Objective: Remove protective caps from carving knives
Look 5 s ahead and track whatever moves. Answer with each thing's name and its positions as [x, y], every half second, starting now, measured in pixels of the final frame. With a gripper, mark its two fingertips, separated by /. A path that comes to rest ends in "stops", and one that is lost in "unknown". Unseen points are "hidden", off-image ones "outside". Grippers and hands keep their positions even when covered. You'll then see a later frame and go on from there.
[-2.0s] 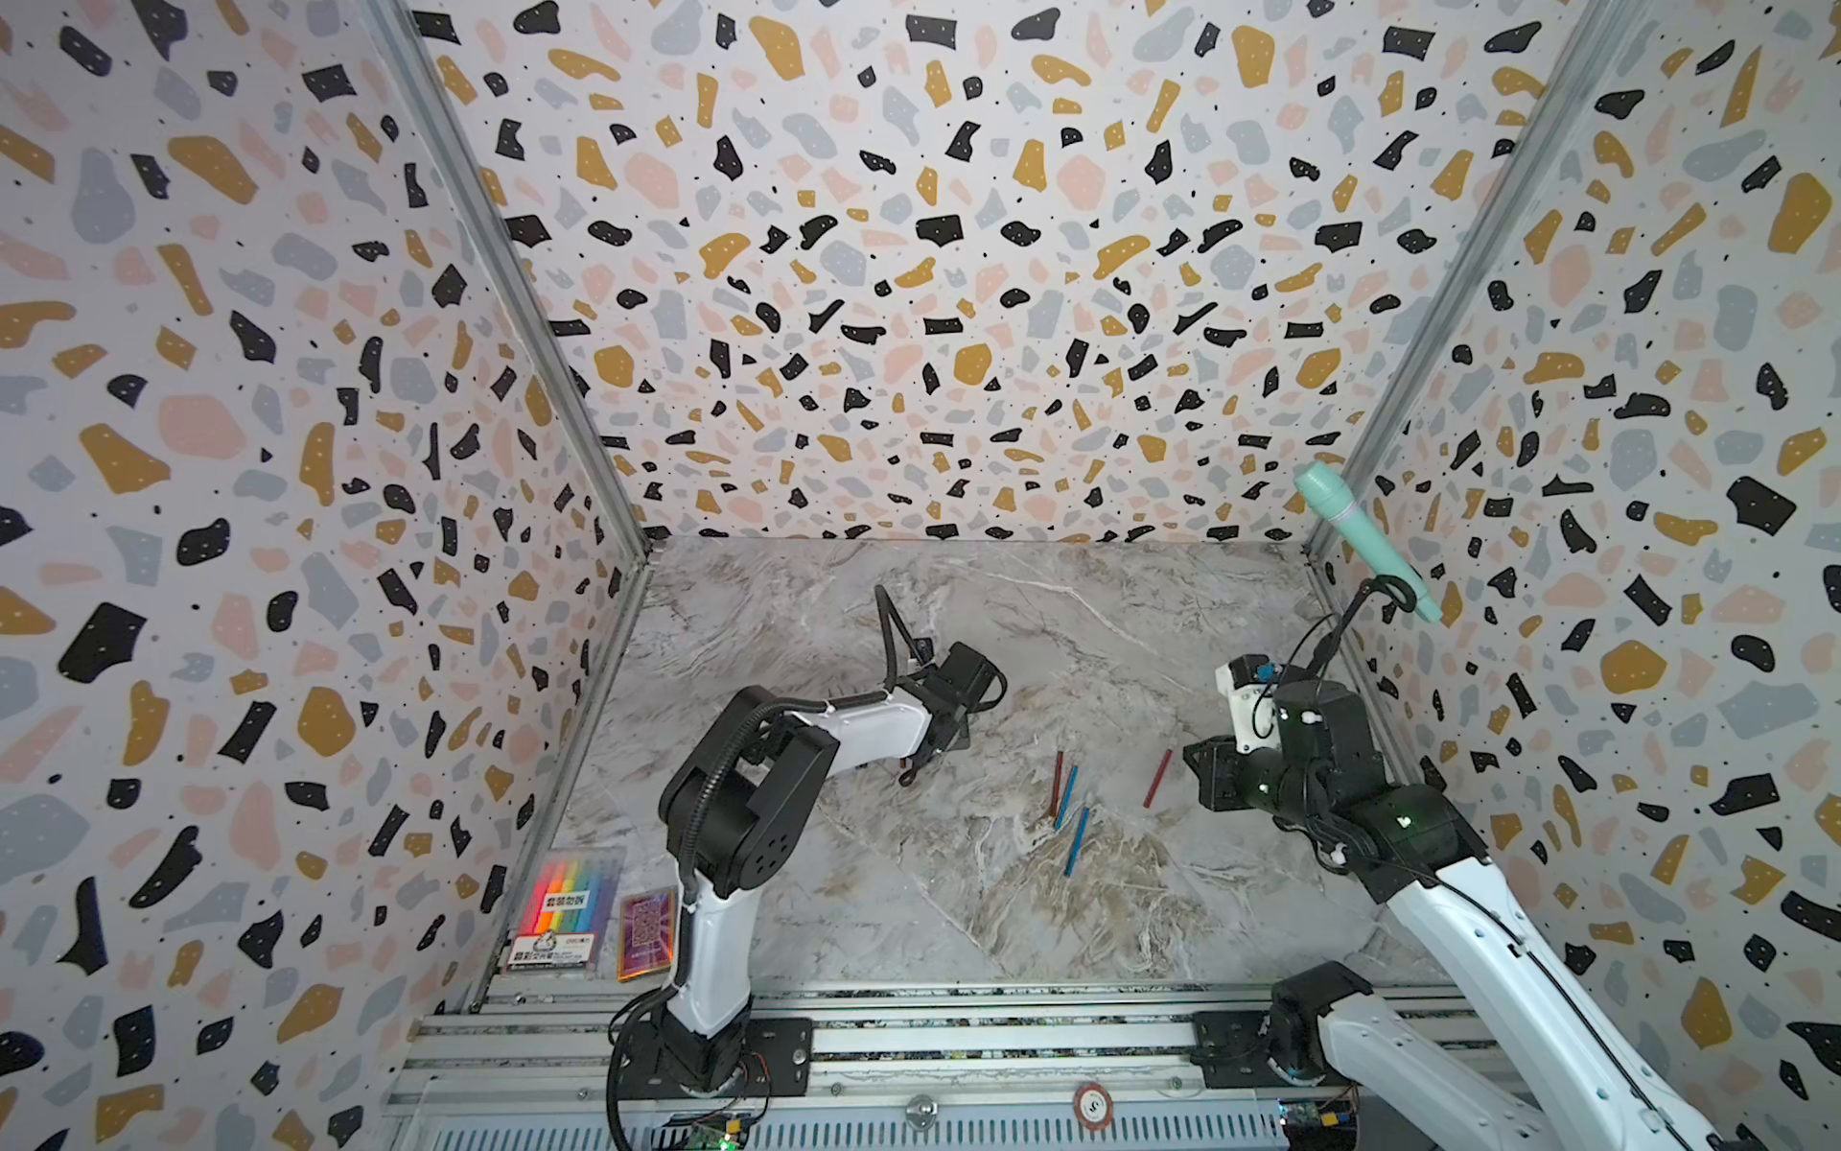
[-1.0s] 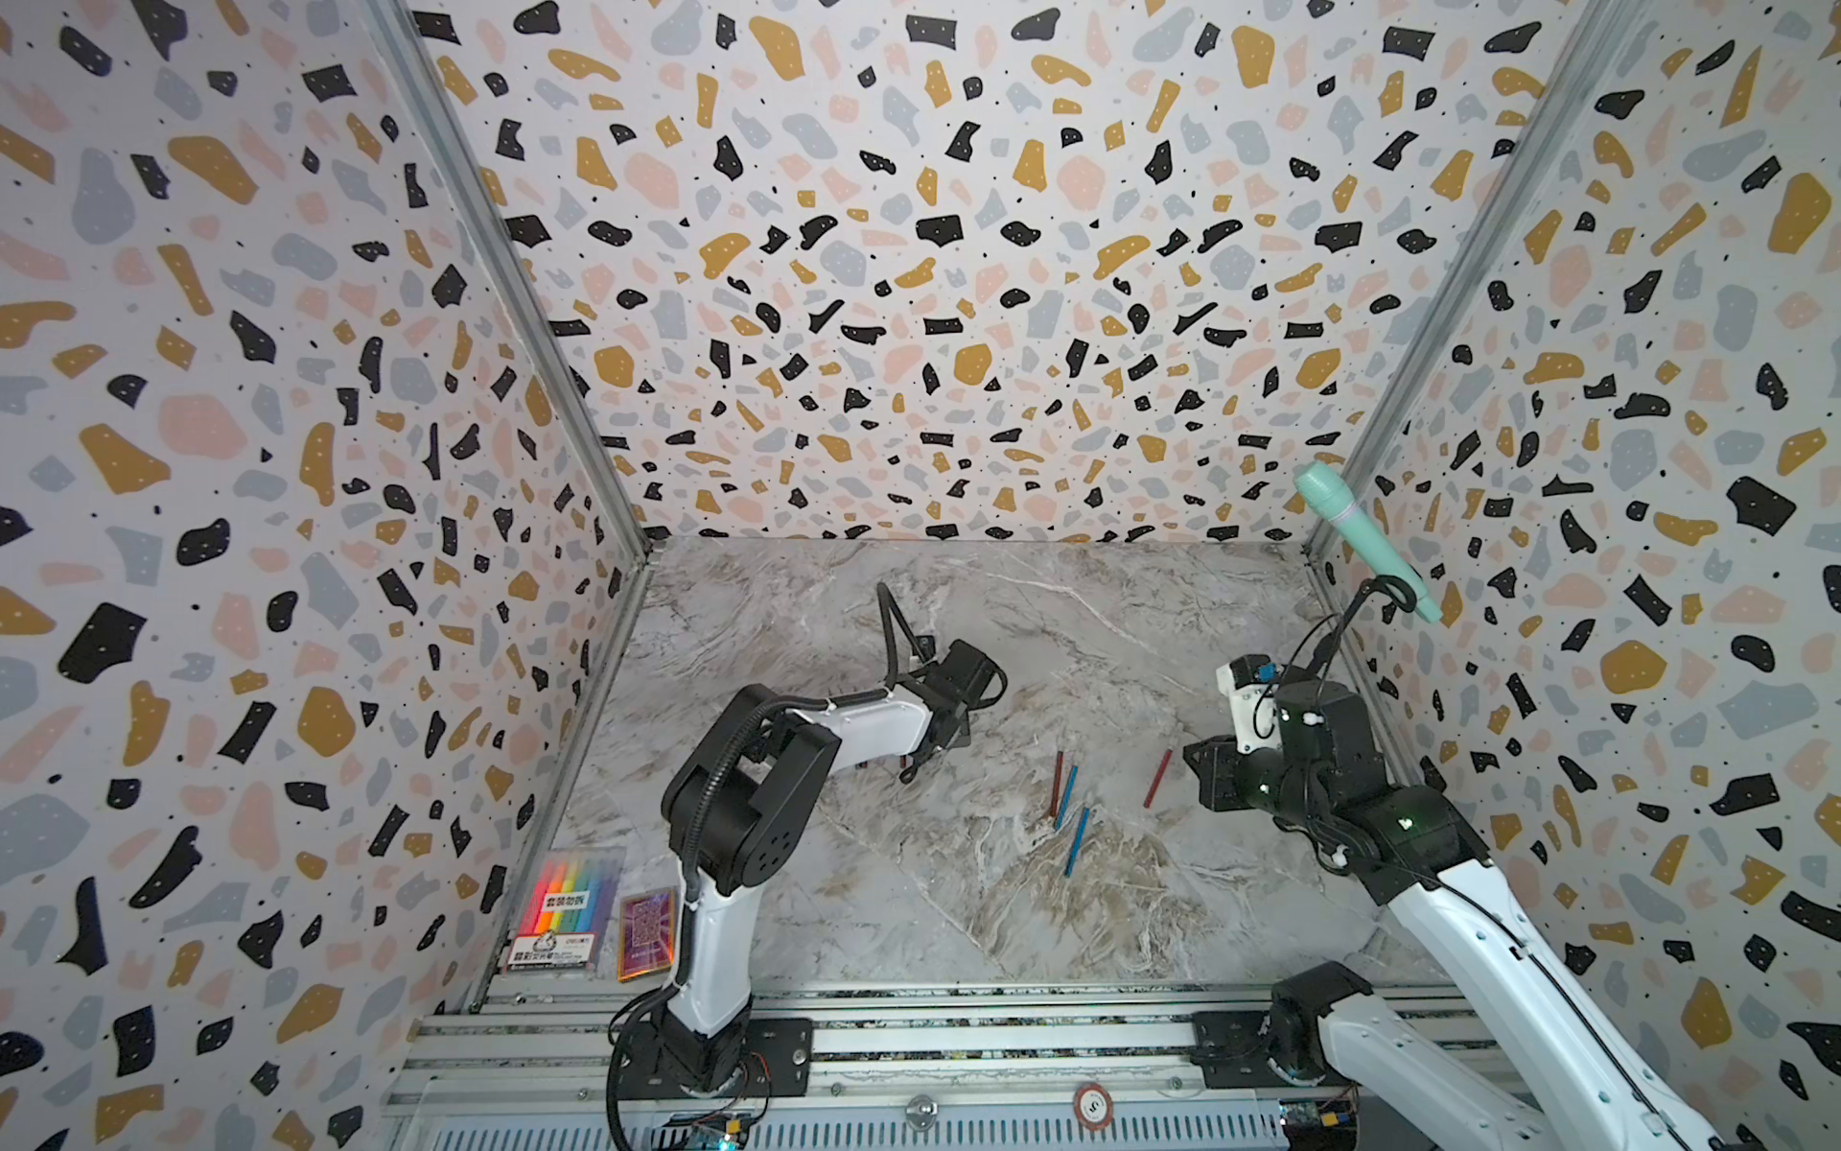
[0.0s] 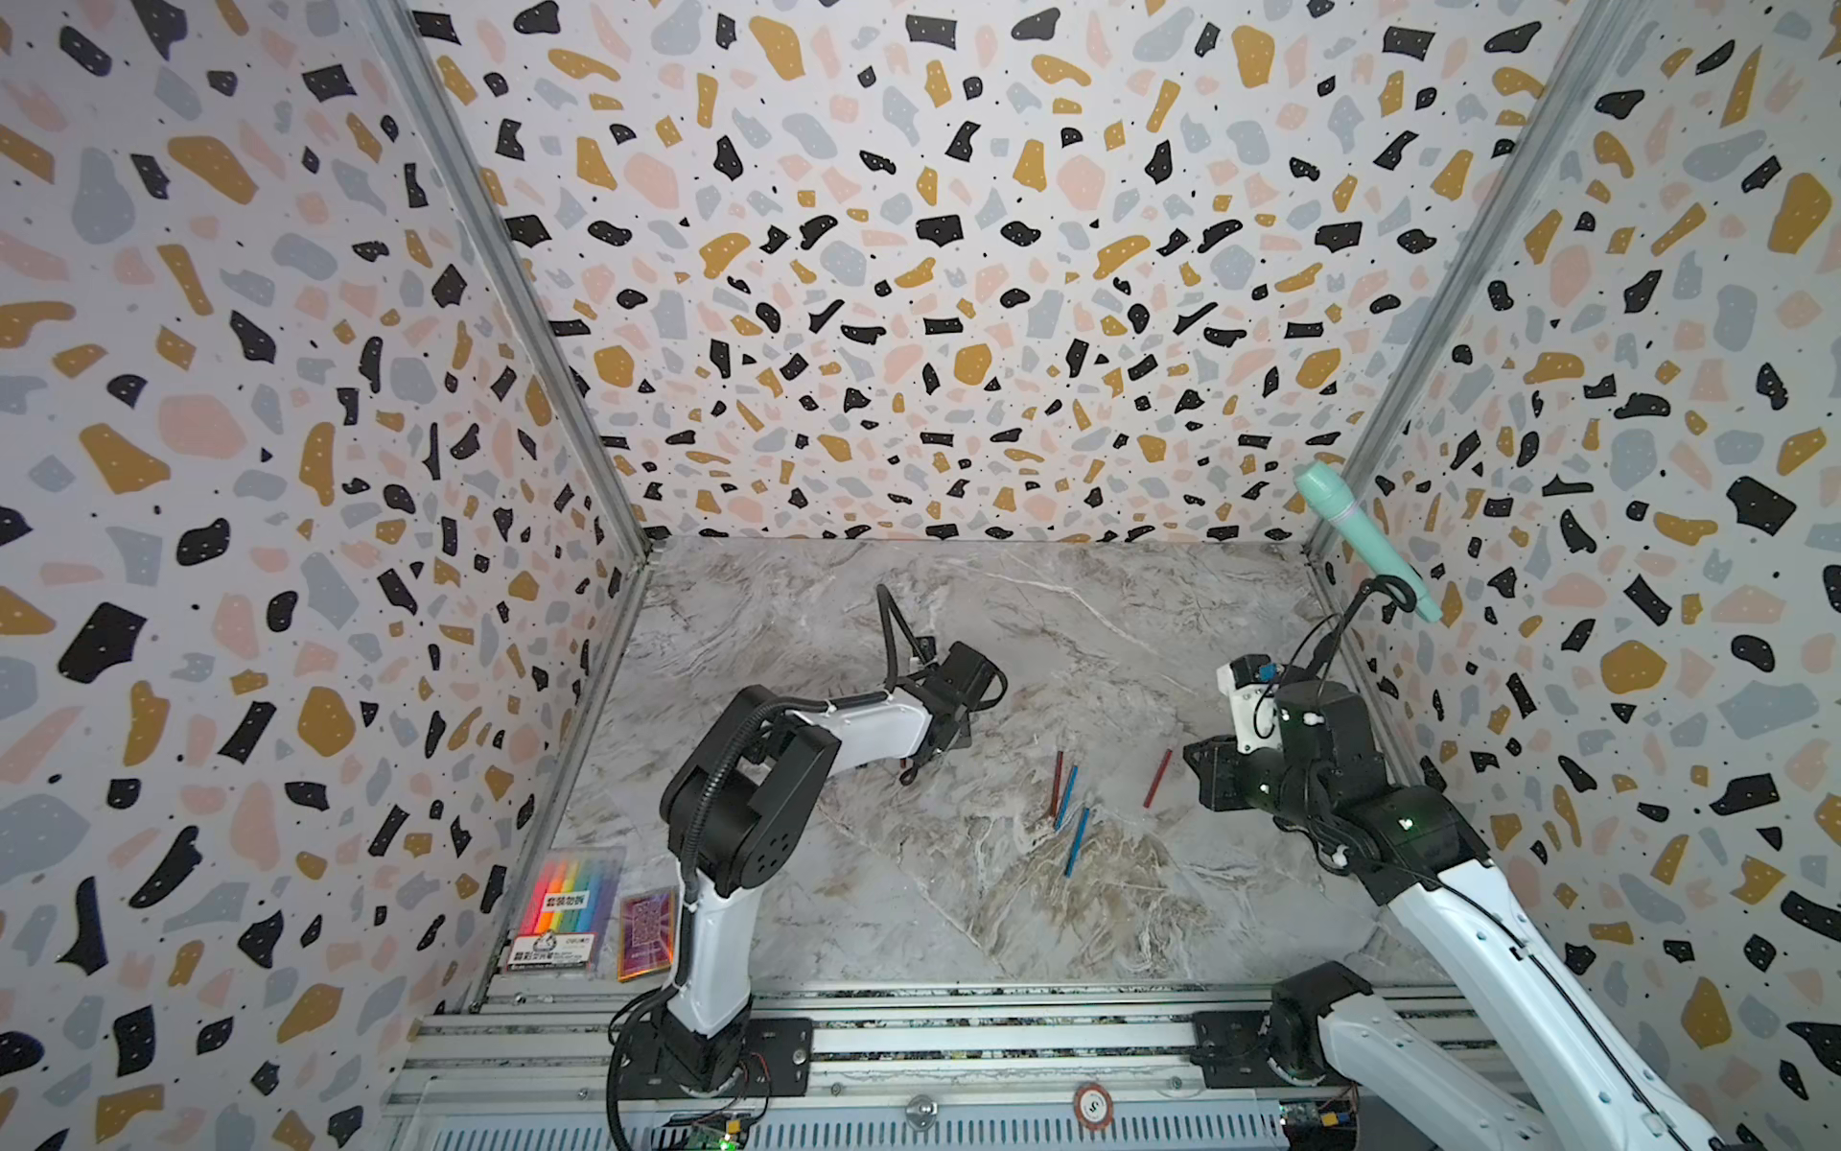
robot's left gripper: [924, 729]/[931, 728] [916, 733]/[930, 732] [930, 681]/[957, 680] [869, 598]/[950, 598] [791, 690]/[874, 689] [768, 694]/[853, 687] stops
robot's right gripper: [1183, 748]/[1188, 748] [1183, 748]/[1188, 748] [1183, 748]/[1188, 748] [1171, 753]/[1176, 754] [1149, 731]/[1154, 731] [1129, 739]/[1134, 739] [1122, 714]/[1127, 714] [1120, 695]/[1125, 695] stops

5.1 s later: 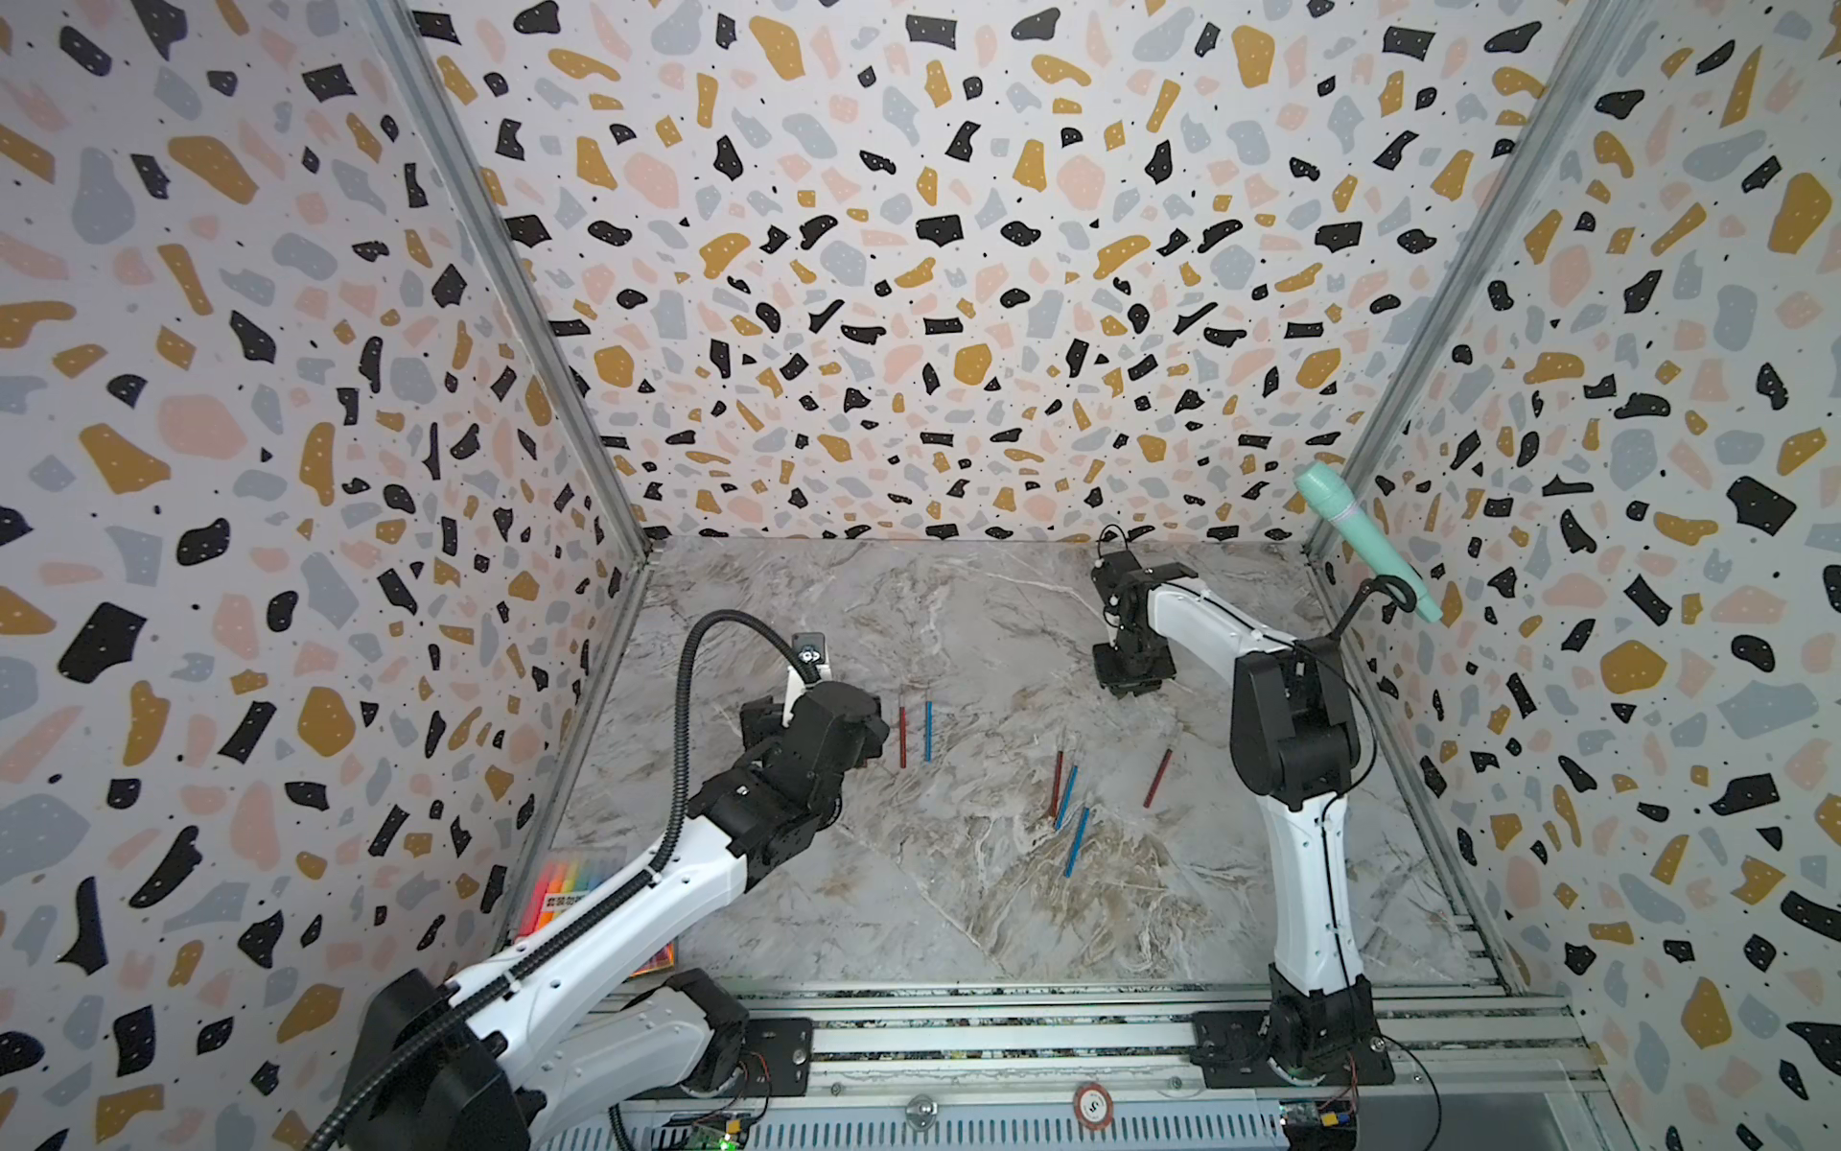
robot's left gripper: [774, 700]/[857, 696] [780, 692]/[863, 692] [806, 695]/[887, 701] [872, 722]/[948, 733] [983, 750]/[1056, 762] [998, 772]/[1068, 781] [1000, 773]/[1068, 781] [995, 775]/[1063, 783] [995, 775]/[1057, 782] stops
robot's right gripper: [1116, 689]/[1130, 689] [1107, 643]/[1126, 643] [1077, 609]/[1146, 605] [1119, 714]/[1196, 701] [1137, 771]/[1211, 760] stops

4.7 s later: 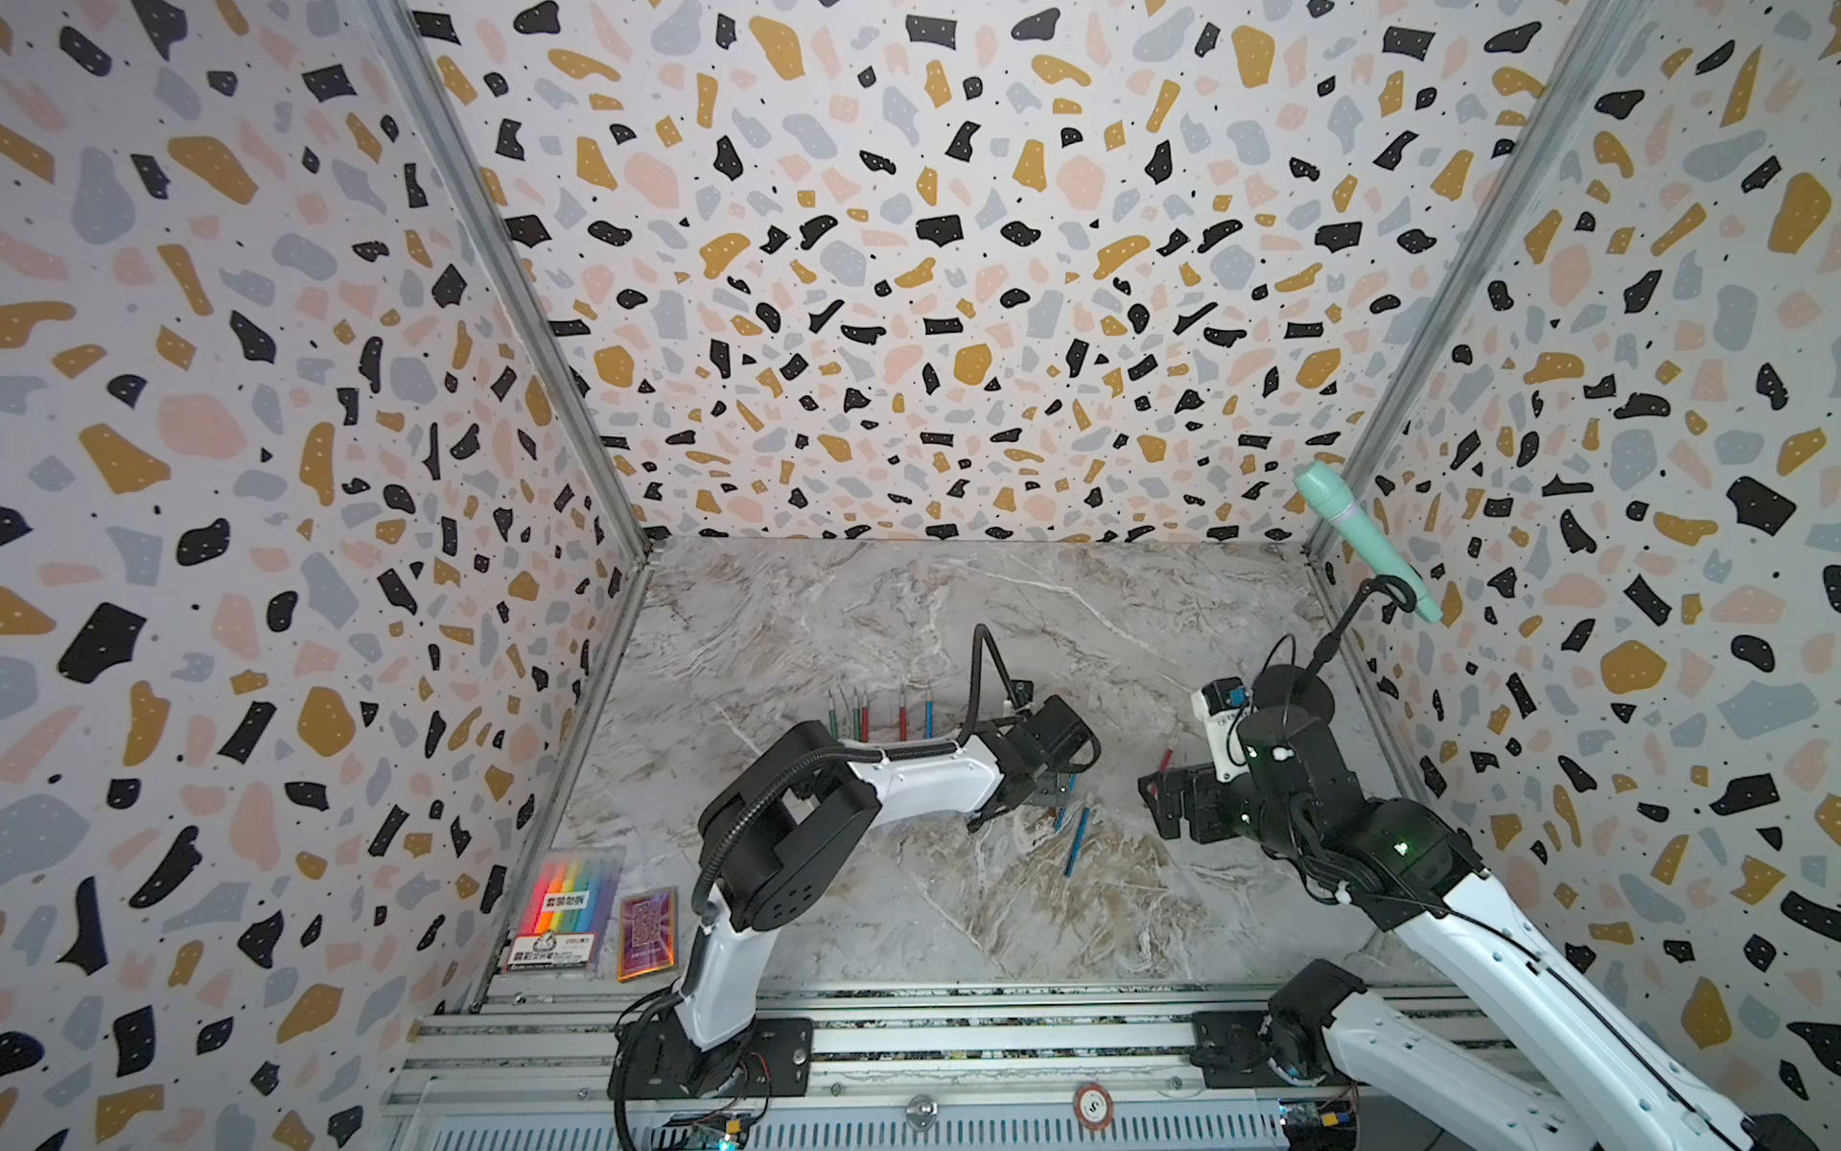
robot's left gripper: [990, 771]/[1051, 777] [990, 774]/[1047, 779] [1002, 761]/[1059, 765] [998, 768]/[1056, 773] [998, 769]/[1055, 773] [1001, 760]/[1059, 764] [1011, 769]/[1061, 772] [1017, 769]/[1066, 773] [1027, 766]/[1066, 770] [1036, 766]/[1064, 769] [1042, 771]/[1063, 774]

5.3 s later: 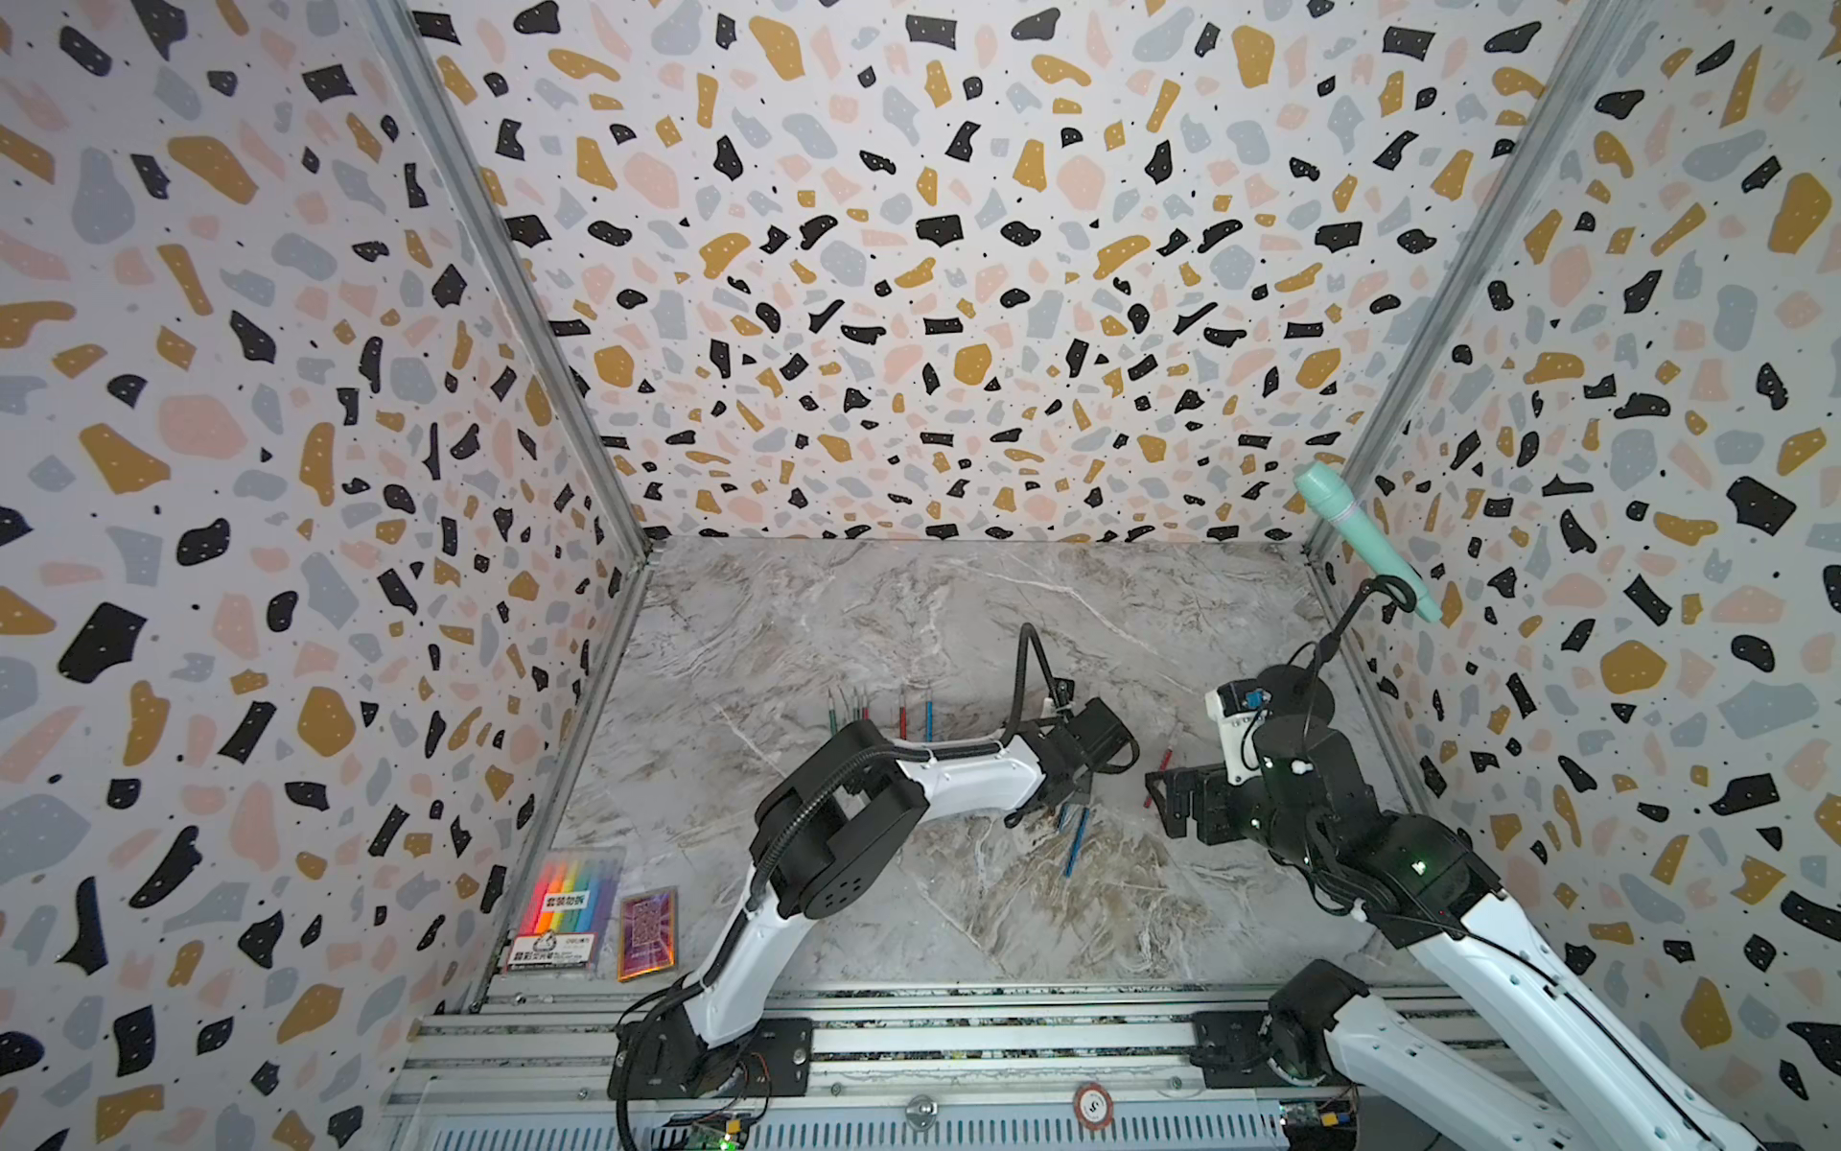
red carving knife: [1056, 783] [1056, 783] [1056, 783] [1056, 783] [1056, 783] [1056, 783] hidden [1041, 797] [1048, 811] [1060, 822] [1071, 823]
robot's left gripper: [1047, 772]/[1064, 774] [1055, 770]/[1064, 771] [1054, 770]/[1069, 772] [1051, 773]/[1062, 775] [1049, 775]/[1058, 777] [1044, 778]/[1047, 778] [1022, 776]/[1024, 777] [1029, 795]/[1031, 796] [1057, 791]/[1059, 791] [1071, 795]/[1073, 796] [1081, 802]/[1083, 803]
robot's right gripper: [1147, 772]/[1219, 766] [1148, 772]/[1220, 766] [1149, 771]/[1221, 766] [1149, 771]/[1221, 766] [1149, 771]/[1221, 766] [1149, 771]/[1221, 766] [1138, 742]/[1207, 742] [1108, 731]/[1147, 740] [1076, 753]/[1102, 758] [1079, 757]/[1093, 757] [1079, 754]/[1085, 753]

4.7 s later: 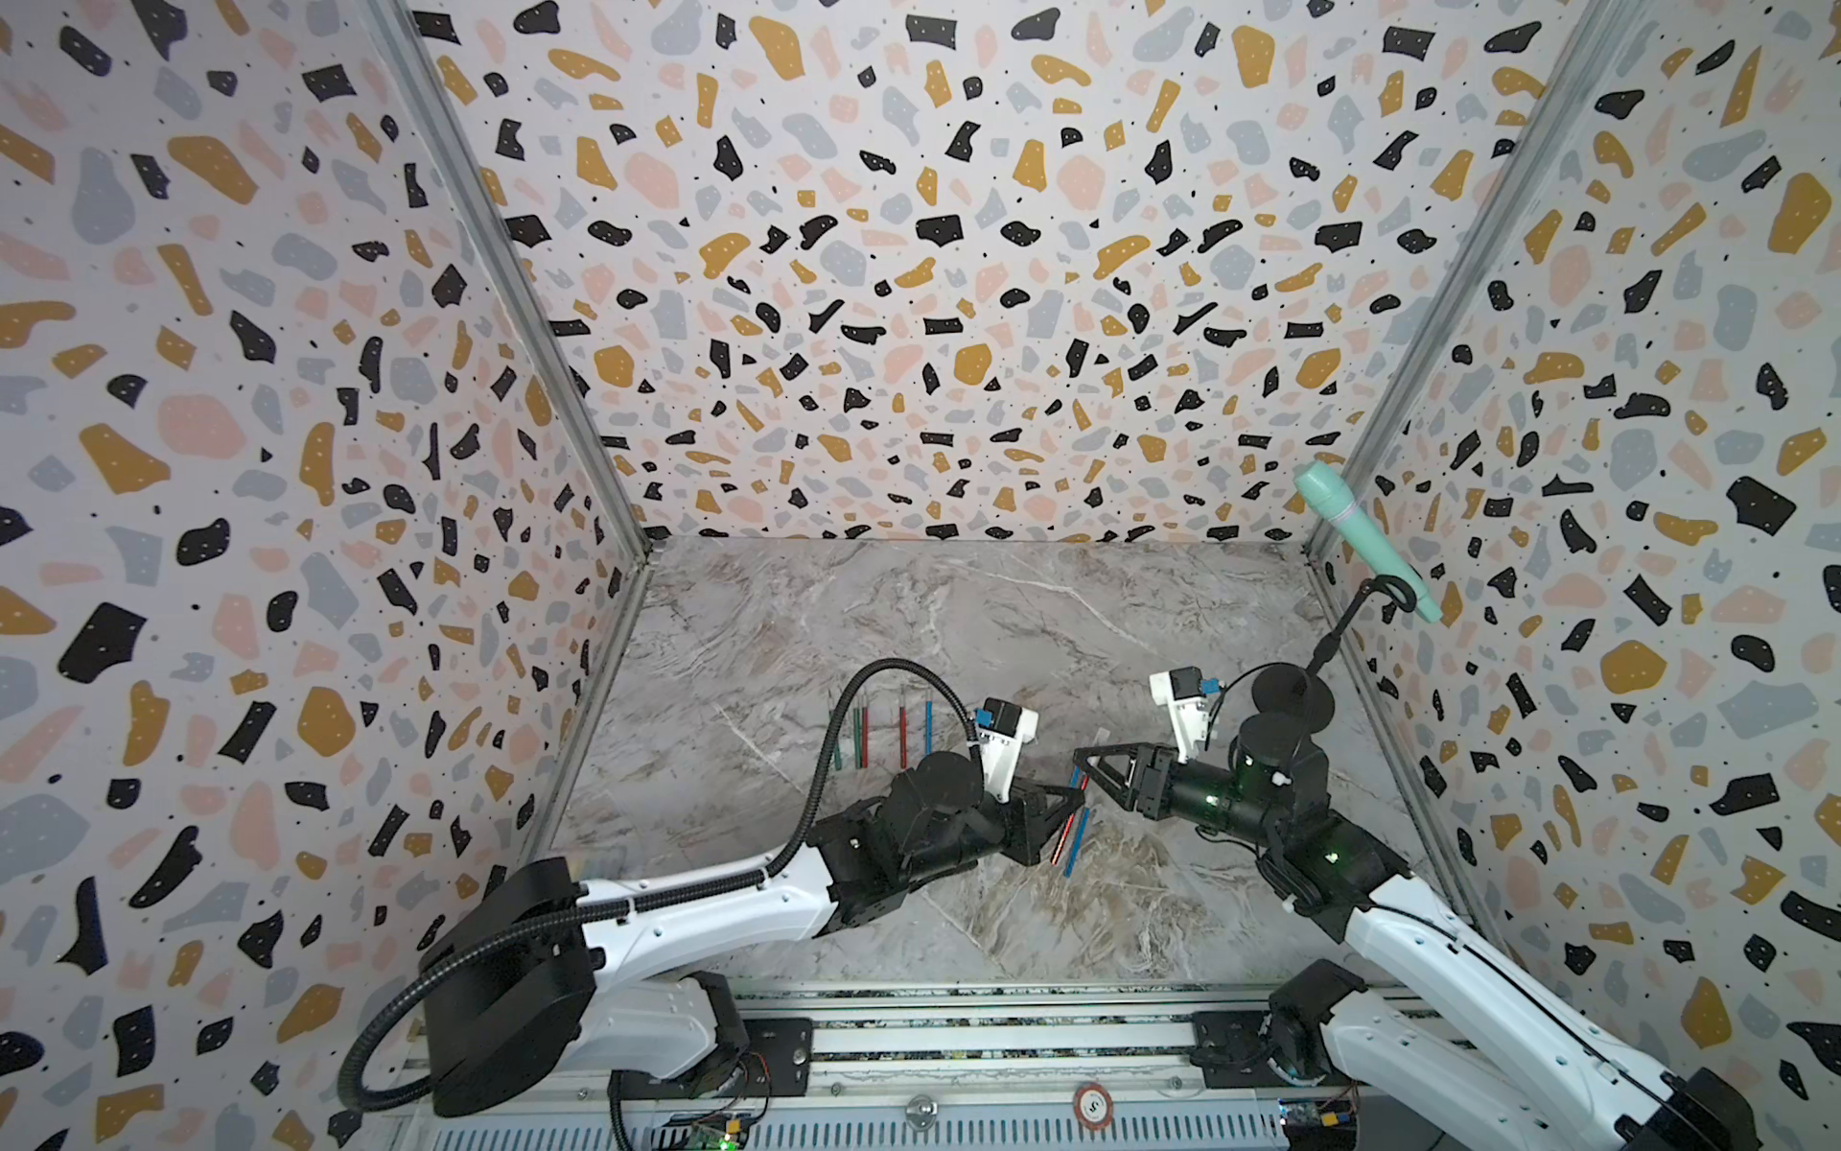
red carving knife: [1064, 823] [1076, 823] [1083, 821] [1087, 822] [1090, 823] [1096, 809] [1093, 788] [1093, 784] [1090, 791] [1079, 834] hidden
robot's left gripper: [1078, 798]/[1079, 798] [1082, 802]/[1083, 802] [1086, 806]/[1102, 812] [1094, 812]/[1103, 817] [1102, 822]/[1105, 824] [1108, 812]/[1111, 813] [1106, 787]/[1108, 788] [1105, 781]/[1108, 782] [1105, 835]/[1108, 836] [1054, 801]/[1057, 802] [990, 729]/[994, 729]
robot's right gripper: [1078, 756]/[1091, 756] [1080, 755]/[1083, 755] [1083, 757]/[1086, 757] [1087, 763]/[1090, 763] [1089, 758]/[1092, 758] [1100, 743]/[1102, 743] [1091, 716]/[1094, 716] [1091, 708]/[1094, 708] [1119, 640]/[1123, 640] [1156, 609]/[1161, 610] [1199, 690]/[1206, 690]

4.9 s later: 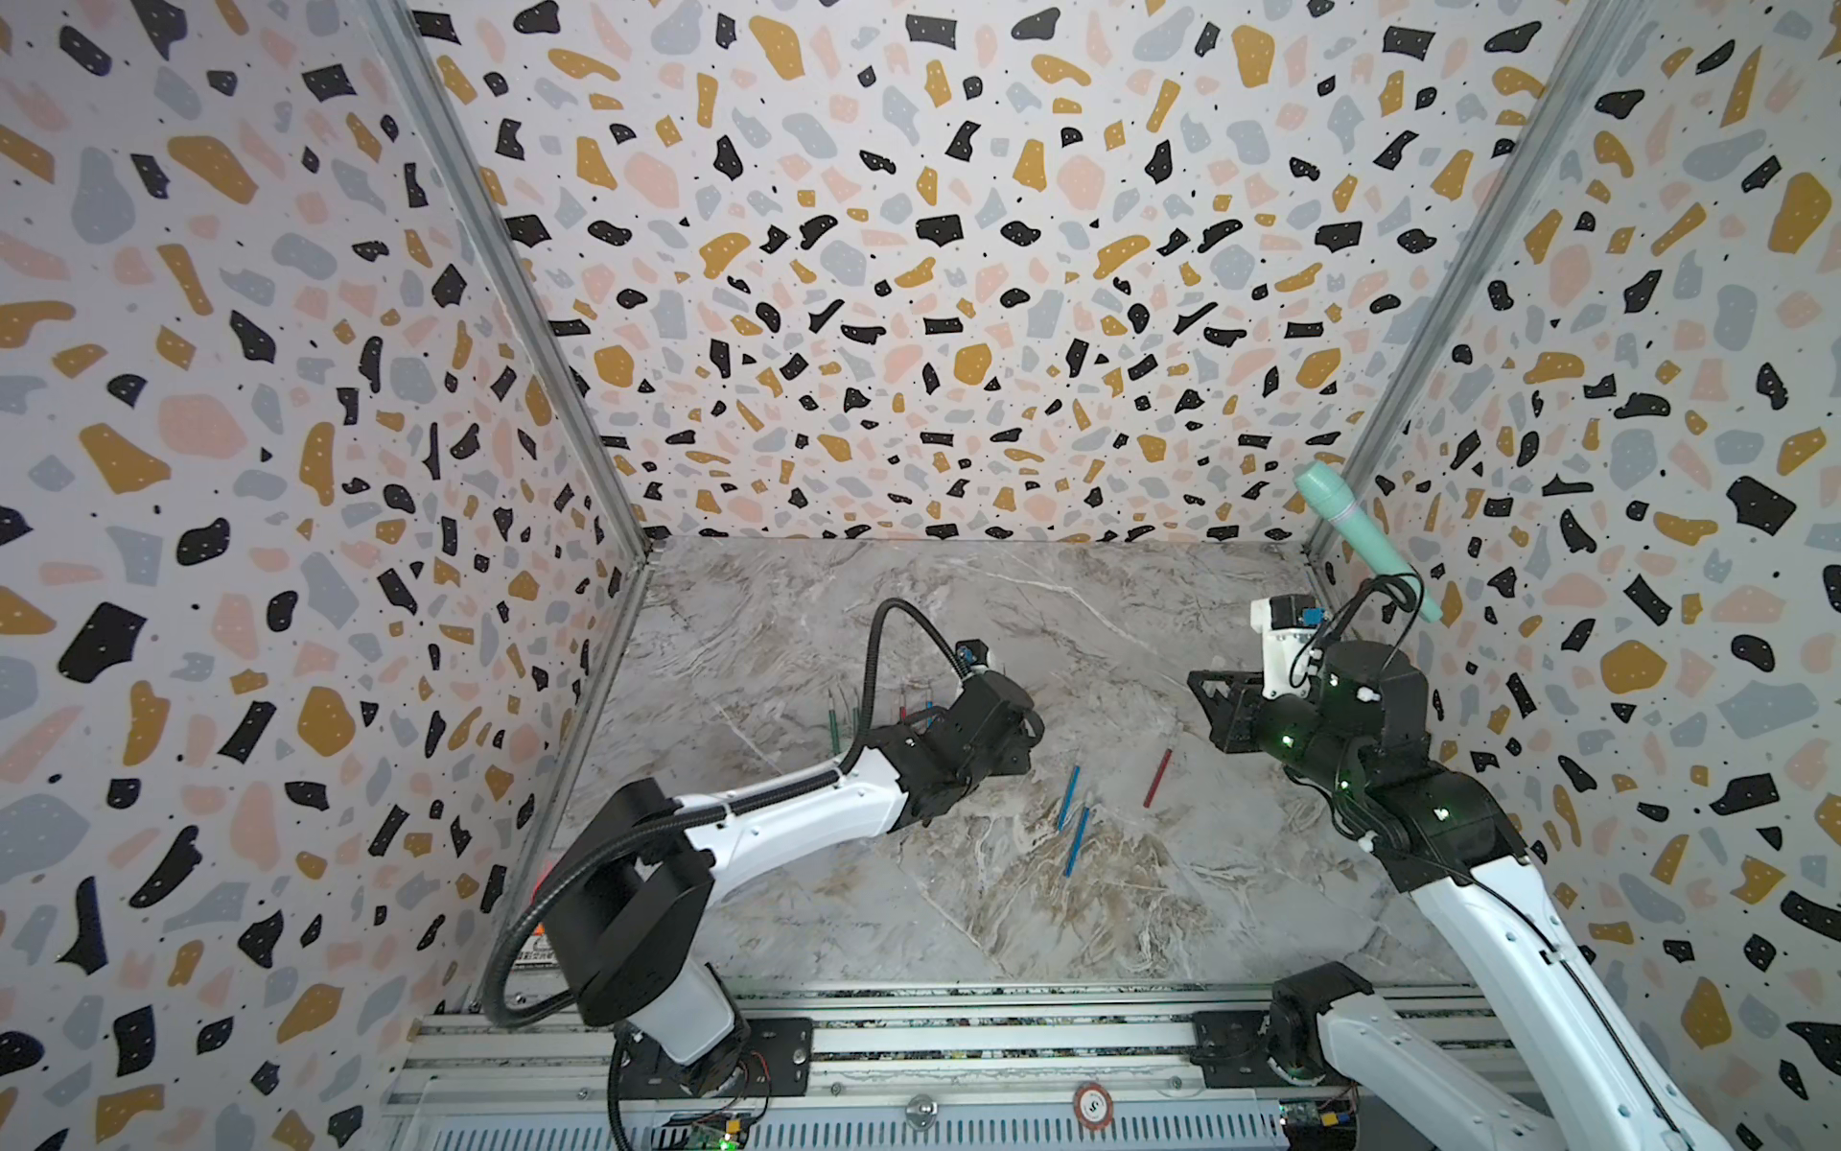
robot's left gripper: [1003, 728]/[1007, 728] [972, 730]/[976, 730] [959, 732]/[963, 732] [958, 728]/[961, 728] [950, 727]/[953, 727] [948, 727]/[952, 727] [947, 728]/[953, 727] [945, 728]/[954, 728] [942, 727]/[952, 727] [933, 731]/[947, 731] [947, 699]/[969, 700]
robot's right gripper: [1193, 675]/[1200, 675] [1195, 741]/[1202, 741] stops

